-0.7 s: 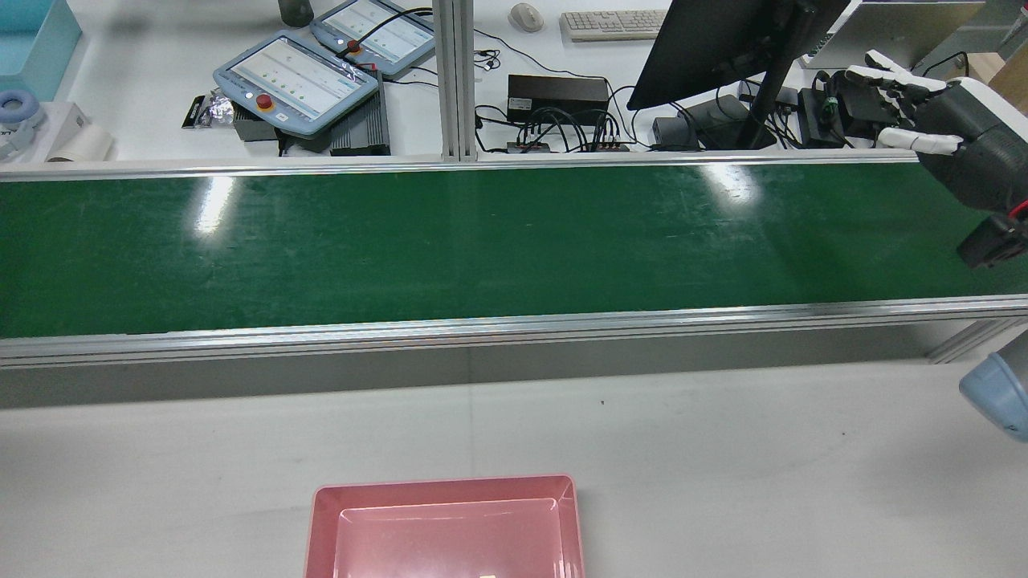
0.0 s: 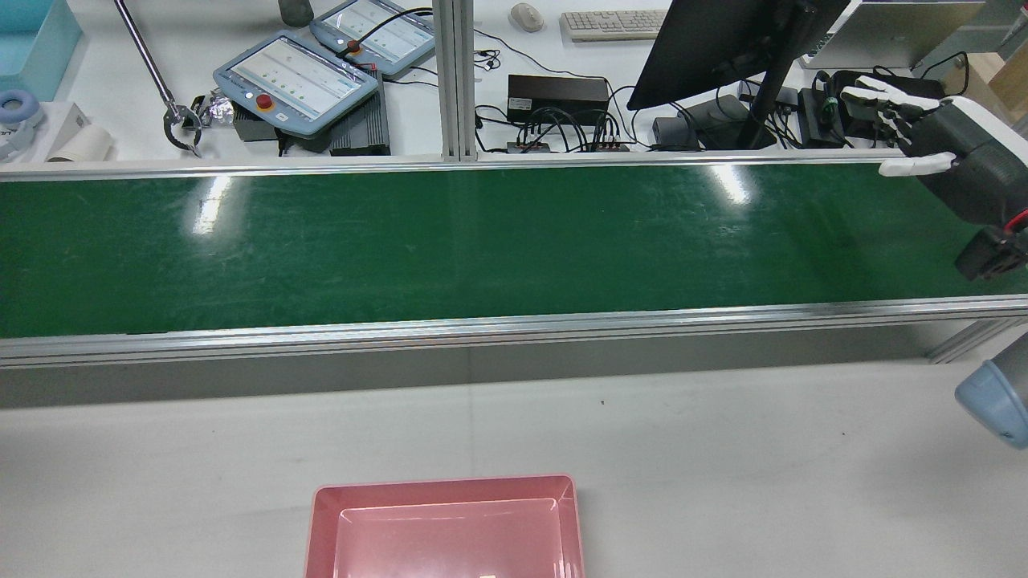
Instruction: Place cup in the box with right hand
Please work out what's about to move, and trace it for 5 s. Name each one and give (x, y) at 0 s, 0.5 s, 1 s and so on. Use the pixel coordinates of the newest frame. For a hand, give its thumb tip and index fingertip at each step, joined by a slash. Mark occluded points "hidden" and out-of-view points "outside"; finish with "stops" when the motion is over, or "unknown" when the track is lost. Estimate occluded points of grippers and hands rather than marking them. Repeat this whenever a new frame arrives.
light blue plastic cup: hidden hidden hidden (153, 215) (245, 212) (337, 209) (431, 206) (522, 204) (607, 201) (689, 199) (768, 198)
five-fingered robot hand: (882, 169)/(843, 90) (874, 173)/(835, 96) (867, 177)/(826, 101) (859, 179)/(819, 106) (849, 177)/(817, 108) (841, 179)/(812, 116) (834, 185)/(803, 124) (825, 196)/(791, 133) (816, 208)/(779, 143) (807, 217)/(768, 153) (798, 221)/(762, 160)

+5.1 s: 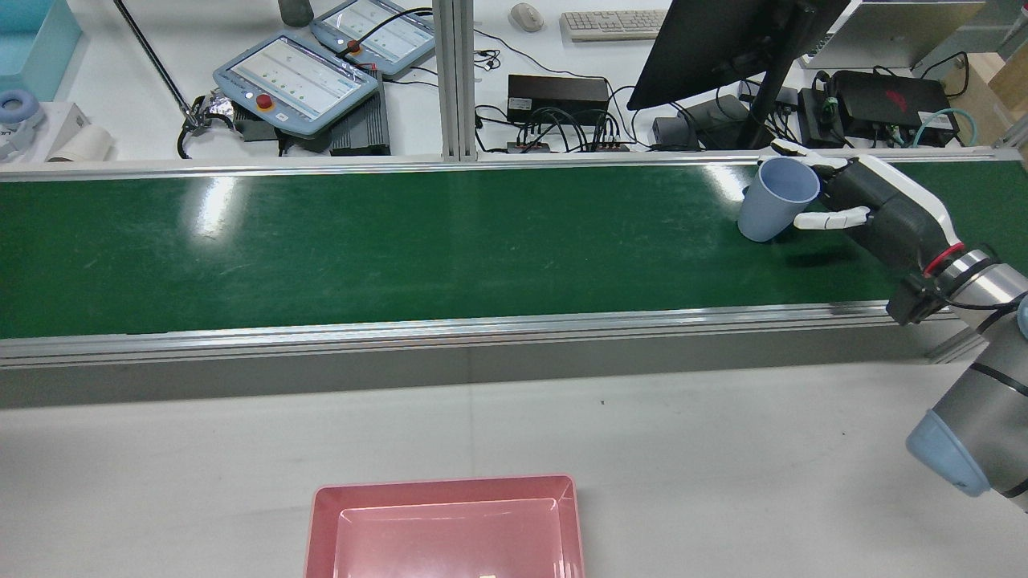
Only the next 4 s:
light blue plastic cup: (777, 198) (804, 174) (814, 169) (698, 298) (583, 427) (518, 528) (506, 576) hidden (437, 576)
five-fingered robot hand: (797, 222)/(761, 161) (795, 196)/(769, 161) (781, 191)/(760, 175) (671, 336)/(629, 287) (561, 482)/(498, 399) (538, 563)/(428, 469) (555, 562)/(434, 466) (617, 405)/(564, 340) (734, 238)/(694, 233)

